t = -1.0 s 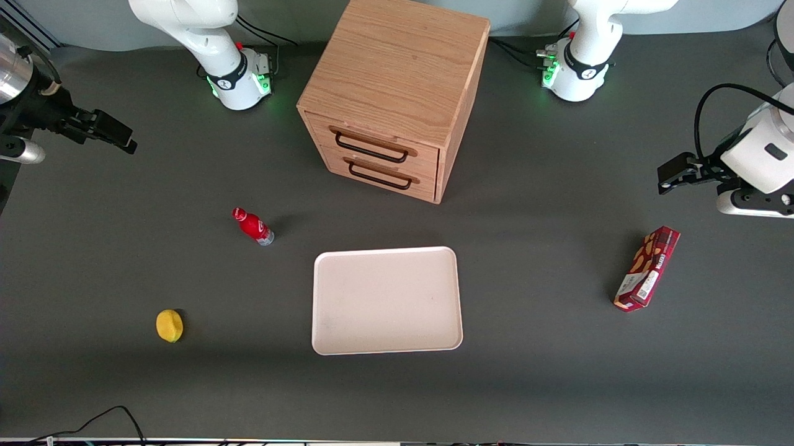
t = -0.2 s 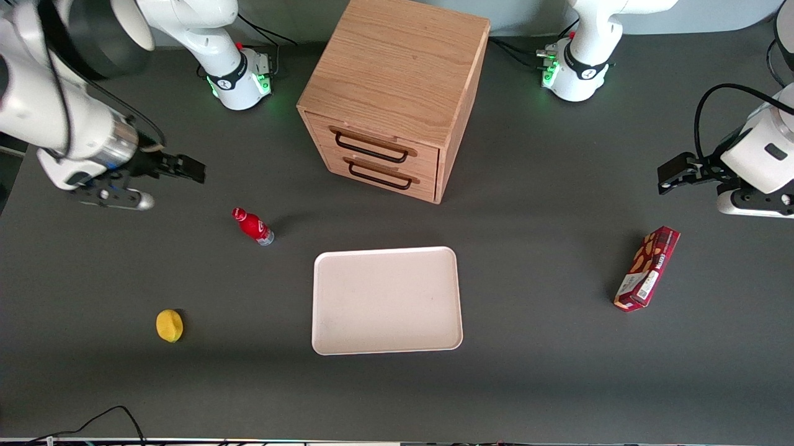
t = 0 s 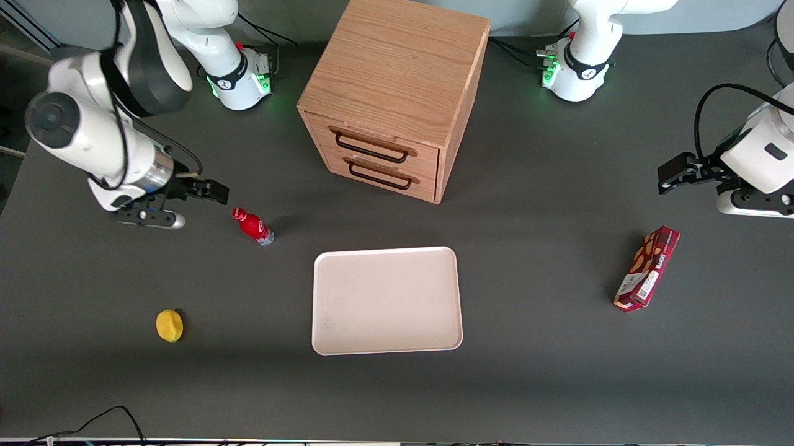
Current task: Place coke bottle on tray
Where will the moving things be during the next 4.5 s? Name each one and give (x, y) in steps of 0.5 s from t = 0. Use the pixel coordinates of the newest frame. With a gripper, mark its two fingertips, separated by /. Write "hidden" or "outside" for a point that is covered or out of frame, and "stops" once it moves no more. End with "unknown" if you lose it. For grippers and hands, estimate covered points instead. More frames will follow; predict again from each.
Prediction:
red coke bottle: (253, 227) (253, 227) (252, 226) (244, 220) (214, 219) (266, 270) (313, 316) (320, 325) stops
gripper: (188, 197)/(225, 201) (219, 220)/(252, 225) (236, 220)/(252, 222) (228, 213)/(241, 215) (173, 199)/(189, 201) (250, 269)/(263, 277) (298, 309)/(308, 318) (302, 314)/(315, 327) (247, 285)/(281, 306) (101, 169)/(148, 178)

